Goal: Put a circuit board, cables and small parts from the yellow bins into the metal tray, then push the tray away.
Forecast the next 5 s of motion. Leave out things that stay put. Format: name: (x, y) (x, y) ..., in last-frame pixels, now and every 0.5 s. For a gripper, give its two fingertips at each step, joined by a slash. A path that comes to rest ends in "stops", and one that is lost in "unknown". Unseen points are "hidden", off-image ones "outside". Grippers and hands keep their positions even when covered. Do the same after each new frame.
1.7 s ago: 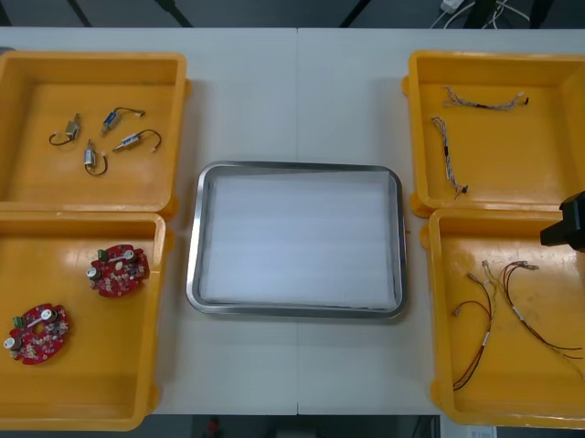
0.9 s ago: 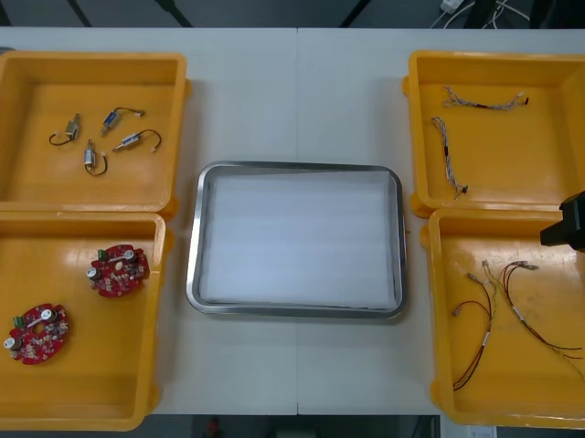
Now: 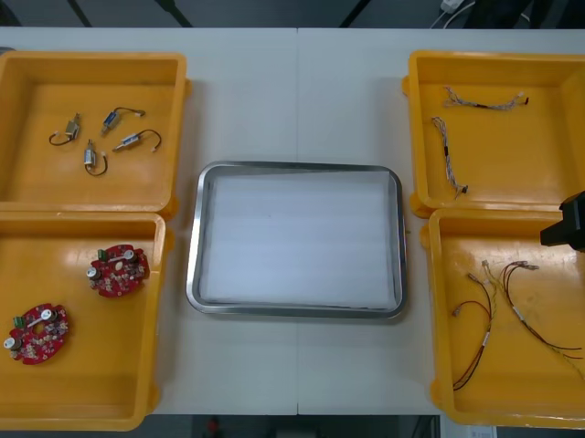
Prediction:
right gripper: (542, 243)/(542, 233) (542, 243)/(542, 233) (542, 243)/(542, 233) (542, 243)/(542, 233) (542, 243)/(542, 233) (542, 243)/(542, 233) (542, 243)/(542, 233) (549, 262)/(547, 252) (558, 300)/(554, 288) (552, 317)/(544, 305) (540, 325)/(529, 313)

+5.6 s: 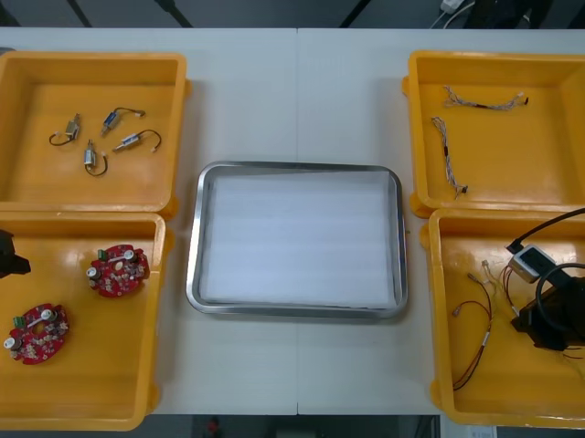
red round circuit board: (37, 334) (37, 334) (37, 334) (37, 334) (37, 334) (41, 333) (40, 333) (23, 310) (0, 273) (0, 243) (10, 234)
red, black and yellow cable: (525, 316) (525, 316) (526, 315) (545, 305) (559, 284) (557, 252) (554, 236) stops
left gripper: (28, 268)/(0, 276) (49, 288)/(11, 305) (57, 303)/(19, 318) (60, 310)/(24, 326) (65, 311)/(30, 327) (64, 315)/(38, 327) (59, 317)/(38, 326) (40, 293)/(23, 303) (11, 255)/(0, 264) (3, 227)/(0, 236) (37, 219)/(13, 227)
right gripper: (525, 333)/(512, 321) (523, 333)/(507, 322) (522, 325)/(513, 319) (545, 309)/(538, 304) (559, 289)/(553, 283) (557, 258)/(551, 252) (554, 243)/(547, 237) stops

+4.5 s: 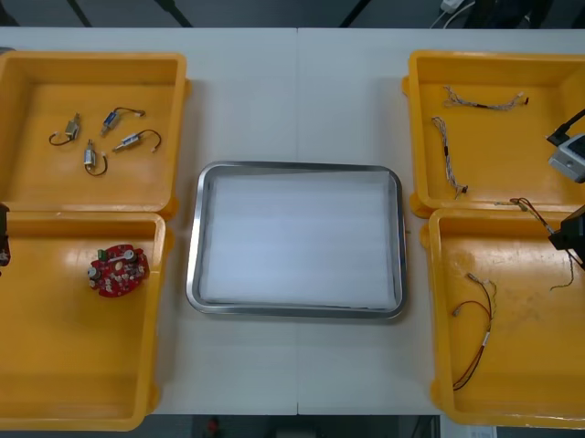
red round circuit board: (0, 243) (10, 234) (85, 242) (159, 250) (211, 245) (237, 253) (238, 256) stops
red, black and yellow cable: (556, 236) (556, 236) (556, 236) (556, 236) (556, 236) (556, 236) (556, 236) (556, 236) (554, 237) (523, 238) (469, 225)
left gripper: (3, 227)/(0, 236) (37, 219)/(13, 227) (106, 227)/(83, 236) (175, 235)/(154, 245) (224, 230)/(204, 240) (249, 236)/(229, 245) (251, 240)/(232, 249) (253, 243)/(234, 252) (269, 236)/(233, 254) (209, 193)/(170, 213) (132, 120)/(89, 138)
right gripper: (556, 244)/(549, 237) (556, 244)/(549, 237) (556, 244)/(549, 237) (556, 244)/(549, 237) (556, 244)/(549, 237) (556, 244)/(549, 237) (556, 244)/(549, 237) (556, 244)/(549, 237) (554, 245)/(547, 239) (522, 244)/(516, 238) (469, 231)/(462, 226)

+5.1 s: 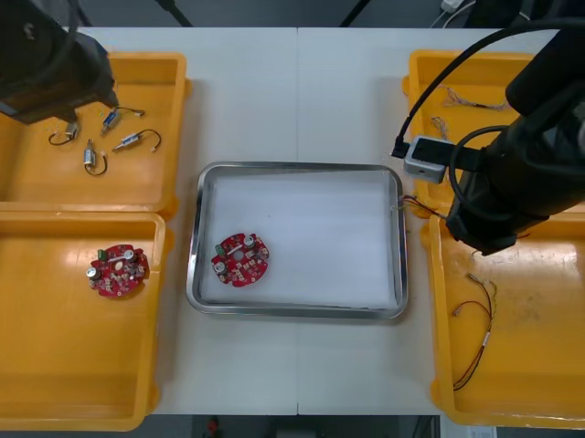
red, black and yellow cable: (457, 222) (375, 239) (339, 259) (337, 269) stops
left gripper: (116, 104)/(73, 121) (44, 67)/(21, 82) outside outside outside (75, 95)/(51, 103) (80, 113)/(58, 119) (86, 123)/(64, 130) (83, 128)/(63, 132) (84, 130)/(66, 133) (79, 127)/(69, 129)
right gripper: (458, 228)/(451, 223) (377, 248)/(369, 245) (341, 270)/(333, 267) (346, 272)/(335, 268) (358, 261)/(342, 255) (369, 251)/(349, 242) (454, 214)/(436, 204) (528, 199)/(509, 186) (548, 184)/(530, 172) (559, 167)/(541, 153) (540, 142)/(522, 125)

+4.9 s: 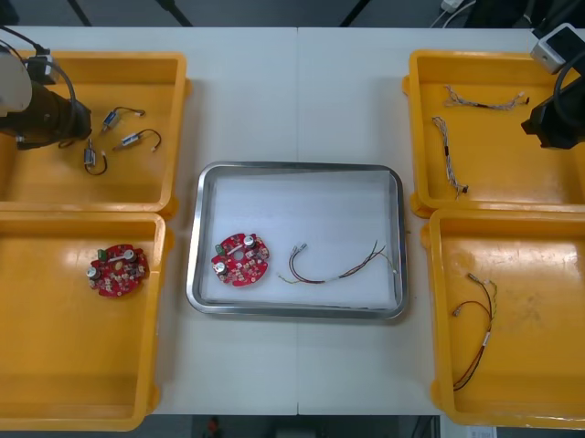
small metal solenoid with black wire: (73, 132) (62, 118) (56, 107) (78, 106) (138, 123) (186, 155) (210, 186) hidden hidden hidden hidden
left gripper: (81, 130)/(71, 132) (71, 115)/(60, 118) (64, 103)/(53, 106) (86, 101)/(75, 105) (145, 116)/(134, 122) (191, 150)/(181, 155) (218, 181)/(207, 185) (237, 195)/(228, 199) (243, 200)/(234, 203) (249, 204)/(240, 206) (254, 204)/(239, 208)
right gripper: (541, 141)/(523, 125) (535, 142)/(518, 126) (529, 141)/(513, 125) (524, 129)/(508, 114) (503, 126)/(486, 111) (494, 126)/(477, 111) (492, 124)/(475, 109) (486, 122)/(470, 108) (505, 111)/(494, 94) (524, 101)/(519, 81) (513, 99)/(510, 81)

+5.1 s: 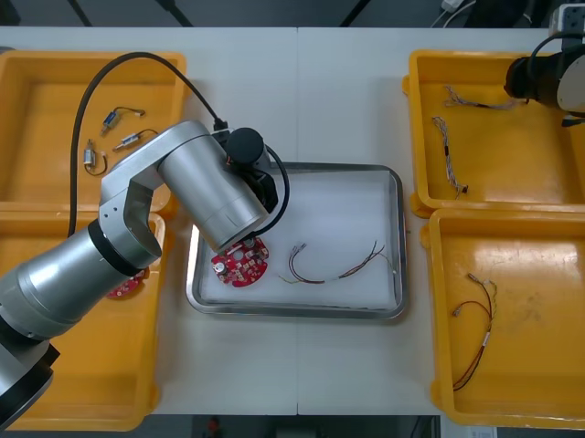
grey twisted cable: (485, 103) (485, 103) (485, 103) (492, 106) (494, 105) (505, 125) (496, 140) stops
left gripper: (255, 203)/(239, 208) (258, 199)/(236, 205) (201, 159)/(170, 171) (129, 103)/(91, 120) (87, 96)/(48, 108) (71, 105)/(35, 115) (78, 112)/(44, 122) (84, 127)/(55, 134) (90, 140)/(65, 144) (94, 149)/(72, 153) (98, 156)/(78, 160)
right gripper: (509, 99)/(506, 82) (496, 109)/(495, 92) (496, 114)/(495, 99) (493, 113)/(493, 105) (502, 106)/(501, 100) (521, 120)/(516, 111) (520, 135)/(516, 121) (533, 141)/(522, 129) (536, 145)/(521, 135) (524, 148)/(508, 138) (515, 151)/(498, 141)

